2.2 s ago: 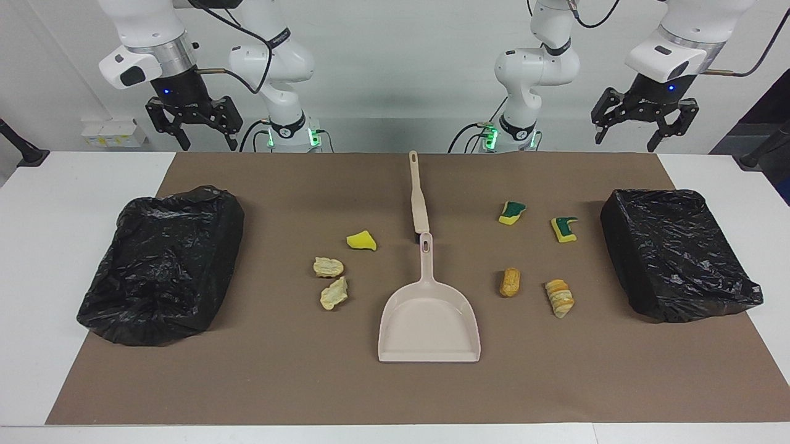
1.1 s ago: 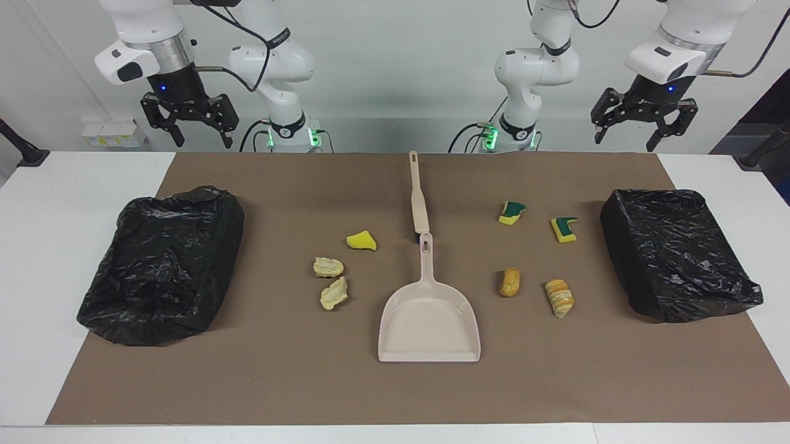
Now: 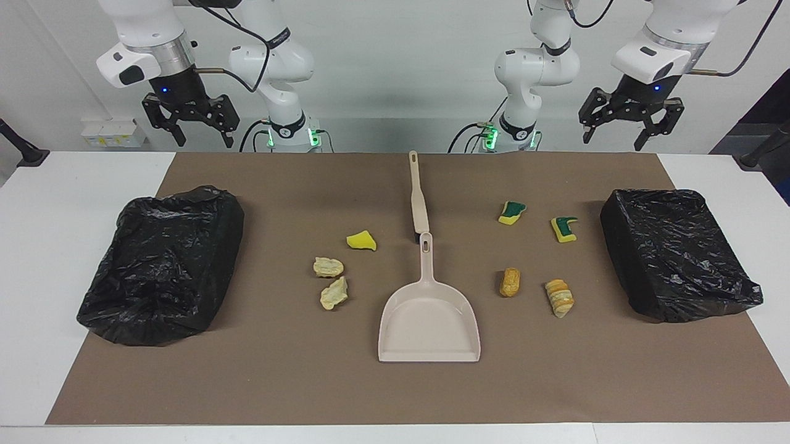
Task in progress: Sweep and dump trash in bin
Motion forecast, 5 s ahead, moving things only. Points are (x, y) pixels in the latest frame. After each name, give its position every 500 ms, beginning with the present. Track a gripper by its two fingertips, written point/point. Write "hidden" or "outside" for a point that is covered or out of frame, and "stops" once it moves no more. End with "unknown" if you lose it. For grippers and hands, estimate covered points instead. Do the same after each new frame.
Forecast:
beige hand brush: (418, 200) (418, 200) (418, 200) (418, 200) (418, 200) (418, 200) (418, 200) (428, 202) (456, 210) (523, 236) (572, 264)
robot's left gripper: (584, 140)/(632, 147) (565, 137)/(612, 147) (499, 148)/(541, 157) (439, 164)/(475, 170) (408, 173)/(439, 177) (402, 176)/(430, 180) (410, 178)/(424, 180) (418, 177)/(426, 177) (454, 181)/(463, 181) (504, 202)/(513, 201) (559, 231)/(569, 230)
robot's right gripper: (185, 144)/(229, 146) (184, 144)/(229, 145) (182, 143)/(225, 145) (189, 149)/(231, 151) (195, 163)/(236, 165) (215, 192)/(255, 192) (217, 193)/(257, 192) (217, 193)/(256, 192) (240, 200)/(281, 201) (324, 246)/(363, 249) (390, 252)/(426, 254)

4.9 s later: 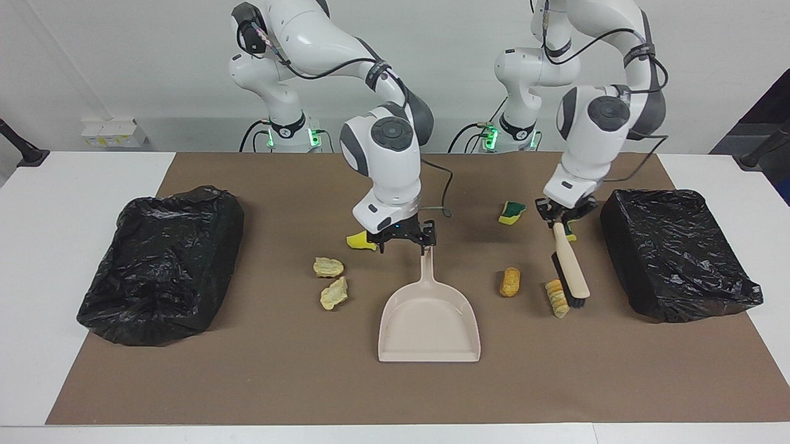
beige dustpan: (428, 316) (428, 316) (428, 316) (425, 312) (421, 291) (425, 248) (431, 241) stops
beige hand brush: (568, 261) (589, 274) (590, 277) (581, 265) (573, 232) (578, 207) (574, 202) (553, 206) (527, 207) (493, 218) (464, 220)
green and yellow sponge piece: (512, 212) (512, 212) (512, 212) (512, 212) (512, 212) (512, 212) (512, 212) (511, 212) (502, 214) (468, 221) (438, 226)
notched green and yellow sponge piece: (564, 229) (564, 229) (564, 229) (564, 229) (564, 229) (564, 229) (563, 230) (551, 231) (524, 231) (488, 249) (451, 254)
striped croissant: (559, 297) (559, 297) (559, 297) (548, 292) (526, 281) stops
robot's left gripper: (548, 224)/(558, 223) (589, 245)/(599, 245) (583, 243)/(594, 244) (554, 227)/(564, 229) (565, 199)/(575, 198) (554, 180)/(562, 176) (549, 178)/(556, 173) (524, 183)/(531, 179) (490, 184)/(497, 181) (469, 195)/(476, 192) (444, 190)/(452, 190)
robot's right gripper: (381, 251)/(419, 253) (407, 260)/(443, 260) (410, 263)/(438, 262) (411, 263)/(423, 262) (370, 242)/(380, 236) (374, 226)/(378, 217) (383, 230)/(385, 221) (387, 232)/(389, 223) stops

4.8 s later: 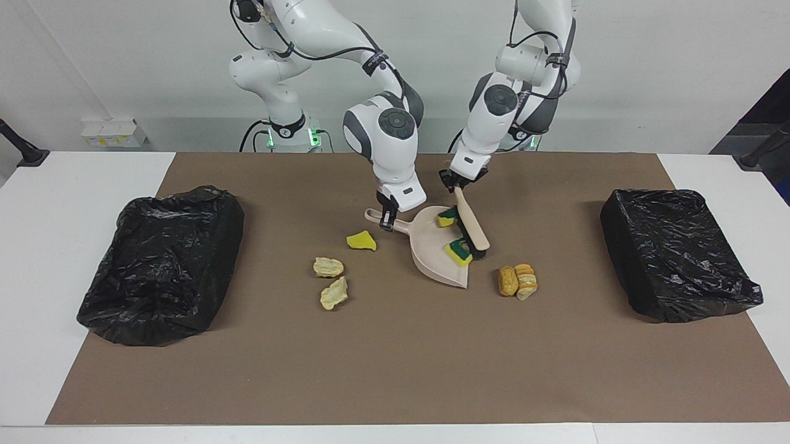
beige dustpan: (437, 242) (437, 242) (442, 245) (443, 245) (443, 245) (443, 245) (443, 245) (443, 245) (442, 245) (400, 236) (333, 223)
beige hand brush: (469, 218) (459, 225) (499, 244) (541, 262) (546, 279) (519, 267) (485, 246) (484, 235) (496, 231) (485, 217) (461, 201)
green and yellow sponge piece: (448, 217) (424, 241) (427, 241) (428, 241) (428, 241) (428, 241) (427, 234) (426, 230) (425, 230) (381, 218) (314, 204)
notched green and yellow sponge piece: (458, 252) (442, 259) (457, 269) (458, 269) (457, 269) (453, 267) (434, 257) (424, 251) (423, 252) (376, 243) (304, 232)
small golden bread roll: (507, 281) (507, 281) (507, 281) (507, 281) (505, 280) (484, 271) (453, 256) (438, 248) (437, 248) (392, 239) (324, 226)
striped croissant: (526, 281) (526, 281) (526, 281) (526, 281) (522, 280) (499, 269) (463, 250) (447, 241) (446, 241) (404, 231) (341, 218)
robot's left gripper: (449, 191)/(457, 190) (449, 195)/(457, 196) (490, 214)/(499, 214) (542, 233)/(552, 234) (550, 247)/(560, 250) (513, 232)/(522, 236) (475, 211)/(482, 215) (492, 206)/(500, 209) (495, 196)/(504, 198) (479, 185)/(488, 185) (447, 171)/(455, 171)
robot's right gripper: (389, 230)/(392, 221) (389, 230)/(392, 221) (395, 226)/(399, 218) (395, 226)/(399, 218) (395, 226)/(399, 218) (395, 226)/(399, 218) (395, 226)/(399, 218) (395, 226)/(399, 218) (390, 224)/(395, 215) (341, 209)/(347, 200) (247, 191)/(255, 182)

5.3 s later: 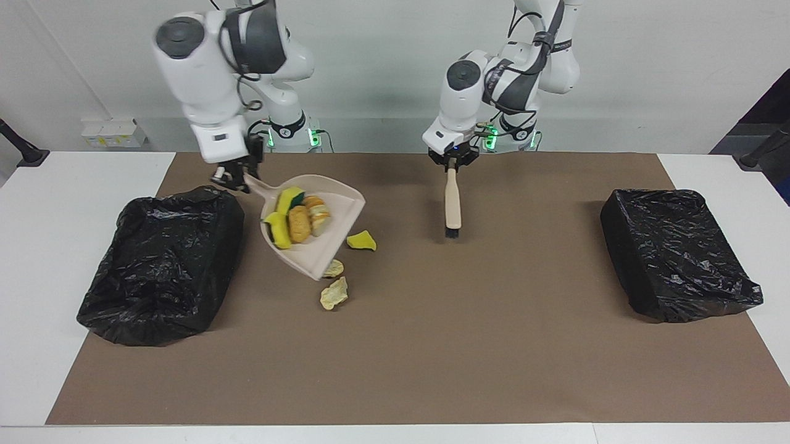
beige dustpan: (307, 220) (157, 211) (129, 214) (122, 212) (133, 189) (235, 213) (315, 253) (386, 293) (431, 305) (443, 303) (443, 303)
beige hand brush: (452, 196) (422, 183) stops
green and yellow sponge piece: (290, 200) (149, 195) (138, 206) (174, 206) (170, 215) stops
notched green and yellow sponge piece: (278, 229) (131, 219) (136, 234) (177, 255) (185, 257) stops
small golden bread roll: (299, 223) (157, 217) (157, 230) (204, 232) stops
striped croissant: (317, 215) (179, 208) (168, 215) (188, 215) stops
robot's left gripper: (427, 166)/(435, 166) (414, 159)/(422, 159) (414, 159)/(422, 159) (404, 165)/(432, 167) (440, 196)/(476, 201) (538, 202)/(581, 209) (598, 158)/(647, 164) (603, 154)/(653, 161) (602, 152)/(652, 159) stops
robot's right gripper: (191, 189)/(200, 179) (82, 176)/(93, 167) (59, 183)/(67, 173) (52, 184)/(59, 172) (58, 139)/(69, 130) (174, 160)/(186, 154) (297, 206)/(309, 203) (381, 241)/(394, 240) (430, 251)/(441, 251) (424, 250)/(446, 249) (399, 213)/(435, 211)

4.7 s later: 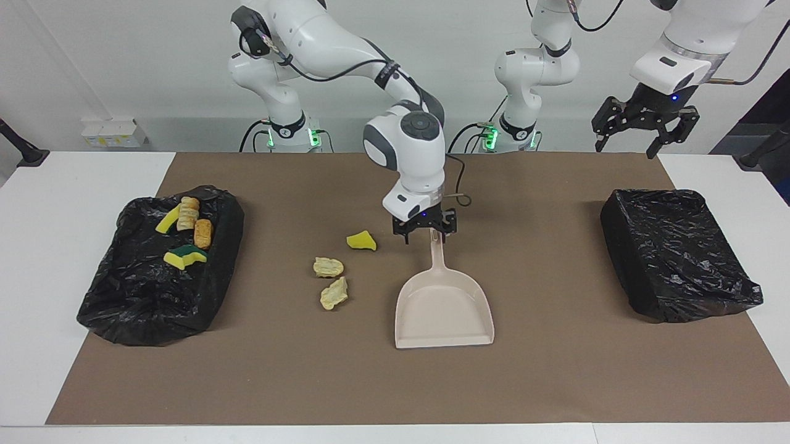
beige dustpan: (443, 303) (443, 303) (443, 303) (443, 303) (443, 303) (443, 303) (432, 304) (426, 305) (430, 295) (433, 274) (436, 259)
beige hand brush: (418, 183) (418, 183) (418, 183) (418, 183) (418, 183) (418, 183) (394, 185) (355, 202) (313, 238) (316, 264) (342, 255)
pale crumpled scrap: (328, 266) (328, 266) (328, 266) (328, 266) (328, 266) (328, 266) (328, 266) (328, 266) (328, 266) (332, 265) (361, 259)
pale crumpled scrap: (334, 294) (334, 294) (334, 294) (334, 294) (334, 294) (334, 294) (334, 294) (334, 294) (334, 294) (336, 294) (366, 290)
robot's left gripper: (602, 149)/(650, 154) (600, 150)/(649, 155) (552, 178)/(599, 187) (470, 211)/(509, 219) (422, 237)/(458, 243) (422, 248)/(455, 254) (427, 252)/(446, 255) (433, 255)/(444, 257) (461, 247)/(471, 253) (474, 239)/(481, 247) (482, 231)/(486, 239)
robot's right gripper: (411, 244)/(442, 243) (399, 197)/(435, 195) (405, 168)/(436, 167) (408, 160)/(436, 159) (405, 157)/(432, 156) (414, 157)/(424, 156) (403, 156)/(411, 156) (350, 169)/(358, 170) (291, 206)/(300, 205) (300, 230)/(309, 228) (326, 214)/(335, 213)

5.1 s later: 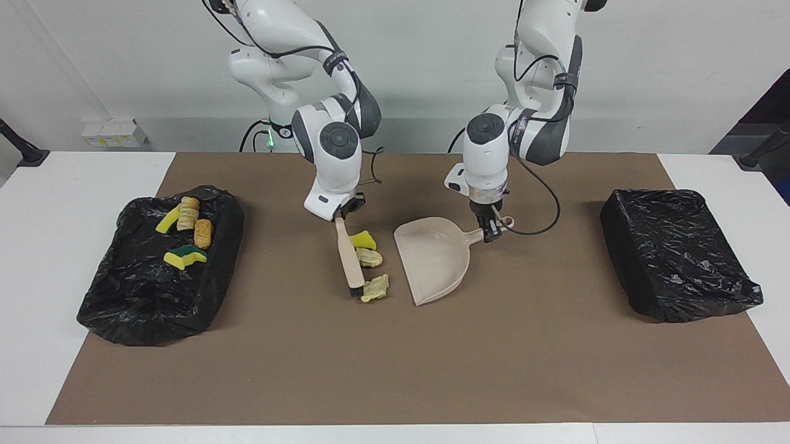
beige dustpan: (437, 255) (434, 248) (433, 248) (433, 248) (433, 248) (433, 248) (435, 249) (445, 251) (468, 253) (485, 257) (483, 259)
beige hand brush: (348, 253) (320, 268) (366, 263) (389, 240) (334, 222) (328, 222) (370, 220) (394, 205) (386, 183) (388, 202) (405, 225)
yellow sponge scrap: (362, 241) (362, 241) (364, 239) (368, 238) (368, 238) (368, 238) (396, 237) (415, 241) (422, 249) (431, 250) (431, 250)
pale crumpled scrap: (368, 258) (367, 258) (379, 254) (418, 232) (421, 231) (420, 231) (428, 236) (441, 241) (467, 242) (487, 246) (480, 247)
pale crumpled scrap: (374, 289) (374, 289) (391, 278) (441, 244) (444, 242) (444, 242) (447, 250) (458, 257) (481, 259) (501, 263) (498, 264)
robot's left gripper: (480, 229)/(484, 238) (480, 228)/(484, 237) (480, 228)/(484, 237) (480, 229)/(484, 237) (480, 229)/(484, 237) (480, 228)/(484, 237) (481, 229)/(484, 237) (491, 233)/(495, 241) (521, 236)/(525, 245) (537, 238)/(541, 247) (533, 240)/(538, 249)
robot's right gripper: (310, 211)/(320, 210) (294, 233)/(303, 231) (359, 228)/(367, 224) (386, 206)/(395, 203) (320, 189)/(330, 188) (357, 202)/(365, 200) (402, 194)/(410, 192) (385, 173)/(393, 173) (377, 151)/(386, 151) (377, 171)/(386, 169) (394, 198)/(403, 196)

